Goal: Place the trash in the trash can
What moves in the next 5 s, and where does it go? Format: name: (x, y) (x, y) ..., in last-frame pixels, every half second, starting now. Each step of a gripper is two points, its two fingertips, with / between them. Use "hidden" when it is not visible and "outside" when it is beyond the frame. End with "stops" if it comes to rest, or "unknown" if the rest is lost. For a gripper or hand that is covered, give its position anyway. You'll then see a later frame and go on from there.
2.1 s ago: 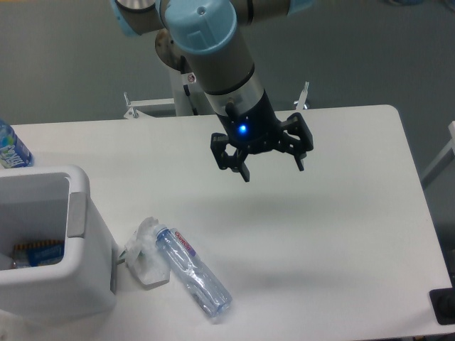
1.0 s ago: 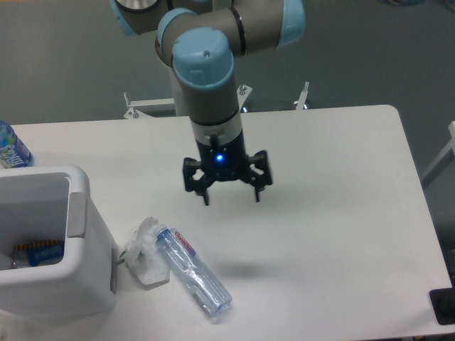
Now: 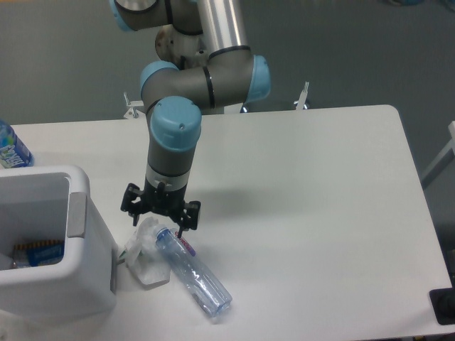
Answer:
crumpled white wrapper: (146, 254) (146, 254) (146, 254) (147, 258) (151, 267) (151, 287) (163, 306) (141, 295) (93, 261) (46, 239) (46, 246)
clear plastic bottle: (193, 272) (193, 272) (193, 272) (195, 272) (197, 274) (207, 276) (211, 273) stops
gripper: (179, 234)/(139, 223) (168, 241)/(129, 229) (167, 256)/(128, 243) (150, 253)/(144, 251) (146, 255)/(146, 255) (142, 270)/(142, 270) (142, 279)/(142, 279) (169, 297)/(169, 297) (103, 237)/(103, 237) (15, 208)/(13, 207) (50, 205)/outside

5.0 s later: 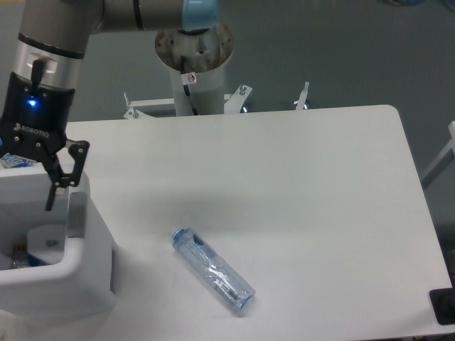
clear plastic bottle: (213, 271) (213, 271) (213, 271) (213, 271) (213, 271) (213, 269) (213, 269) (216, 266) (225, 256) stops
gripper: (50, 205)/outside (148, 205)/(81, 207) (242, 217)/(192, 234) (267, 254)/(227, 271) (265, 269)/(229, 286) (261, 280)/(226, 297) (254, 284)/(219, 301) (253, 285)/(218, 303) (253, 286)/(227, 300) stops

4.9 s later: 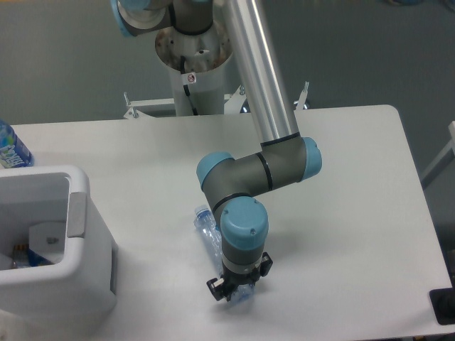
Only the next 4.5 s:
clear plastic bottle: (224, 256) (225, 256) (242, 274) (252, 264) (174, 225) (58, 212) (17, 216) (19, 228) (25, 261) (25, 266)
gripper: (251, 286)/(228, 298) (252, 287)/(229, 299) (273, 305)/(245, 319) (288, 288)/(253, 302) (218, 244)/(172, 254) (62, 231)/(6, 232) (0, 252)/outside (14, 257)/outside (23, 253)/outside (198, 217)/(138, 226)

